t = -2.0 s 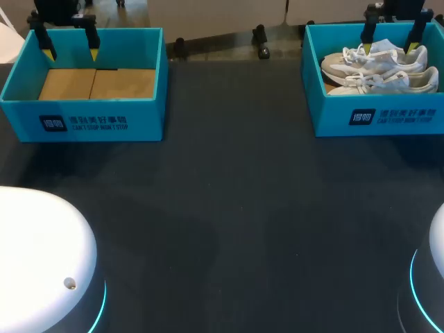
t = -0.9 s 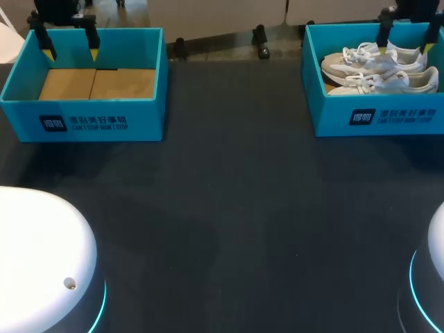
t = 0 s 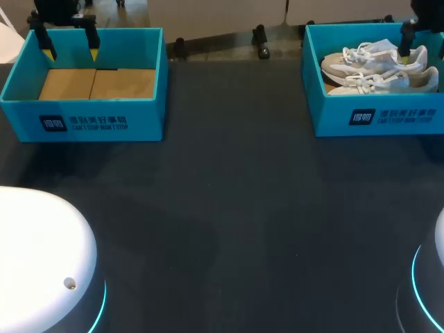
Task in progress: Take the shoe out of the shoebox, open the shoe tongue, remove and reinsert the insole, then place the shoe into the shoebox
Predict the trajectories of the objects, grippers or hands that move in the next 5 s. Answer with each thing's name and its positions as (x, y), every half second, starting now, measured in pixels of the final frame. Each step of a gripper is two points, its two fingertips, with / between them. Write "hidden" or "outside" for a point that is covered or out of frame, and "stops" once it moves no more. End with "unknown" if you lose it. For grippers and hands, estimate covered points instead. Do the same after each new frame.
white sneaker: (384, 94) (384, 94) (384, 94) (384, 94) (384, 94) (384, 94) (384, 94) (383, 94) (383, 96) (391, 89) (401, 74)
robot's right gripper: (406, 64)/(439, 59) (418, 69)/outside (418, 76)/outside (421, 81)/outside (419, 86)/(442, 83) (418, 91)/(439, 88) (416, 95)/(439, 93) (420, 97)/(436, 96) (426, 96)/(432, 96) (437, 89)/(442, 89) outside

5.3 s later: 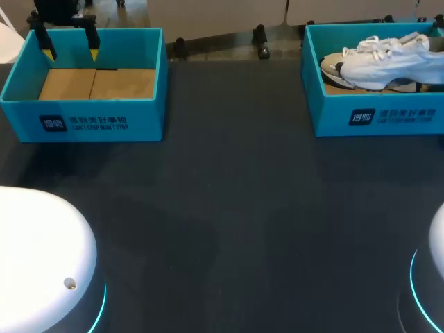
white sneaker: (407, 65) (417, 40) (396, 40) (358, 62) (347, 75) (326, 92) (293, 122) (264, 152) (256, 162) (237, 194) (226, 214)
robot's right gripper: outside outside outside (423, 67)/(430, 67) (412, 80)/(419, 81) (410, 83)/(417, 84) (365, 127)/(372, 129) (329, 163)/(335, 165) (327, 167)/(333, 169) (303, 198)/(309, 199) (290, 223)/(296, 224)

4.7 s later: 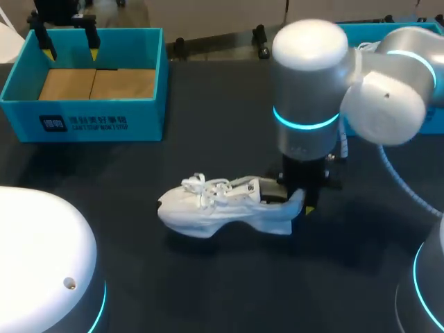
white sneaker: (229, 207) (224, 219) (219, 230) (214, 241) (216, 236) (218, 237) (220, 234) stops
robot's right gripper: (299, 209)/(305, 210) (286, 225)/(292, 226) (281, 233)/(287, 234) (282, 234)/(289, 234) (285, 229)/(291, 230) (286, 230)/(292, 231) (287, 227)/(293, 227) (283, 228)/(294, 229) (267, 224)/(295, 226) (265, 205)/(305, 215) (274, 192)/(314, 204)

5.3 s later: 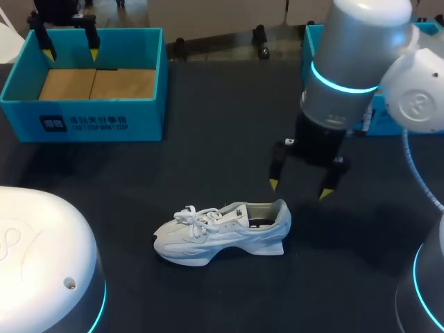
robot's right gripper: (276, 188)/(317, 195) (288, 184)/(323, 179) (298, 186)/(327, 177) (343, 181)/(354, 166) (358, 186)/(352, 167) (354, 209)/(347, 182) (352, 226)/(346, 194) (347, 236)/(341, 203) (335, 238)/(330, 204) (316, 239)/(313, 205) (311, 241)/(308, 207)

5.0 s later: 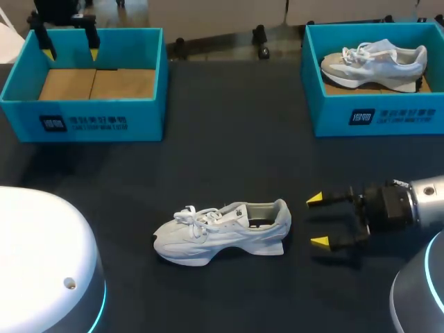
robot's right gripper: (311, 241)/(308, 207) (298, 247)/(296, 213) (290, 246)/(288, 213) (286, 246)/(284, 213) (283, 247)/(281, 214) (279, 245)/(277, 213) (276, 244)/(273, 213) (270, 245)/(267, 213) (267, 245)/(263, 213) (262, 246)/(258, 214) (261, 243)/(258, 216)

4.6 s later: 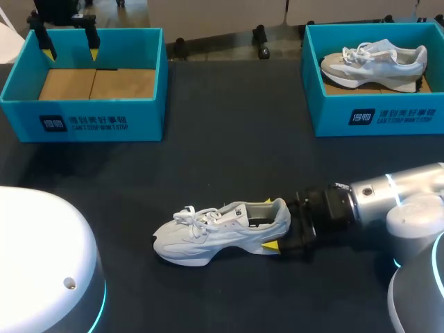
robot's left gripper: (57, 58)/(93, 58) (57, 58)/(93, 58) (57, 58)/(93, 58) (57, 58)/(93, 58) (64, 66)/(101, 67) (82, 90)/(121, 92) (87, 105)/(128, 108) (104, 142)/(145, 146) (135, 176)/(178, 179) (147, 174)/(191, 178) (175, 183)/(218, 186)

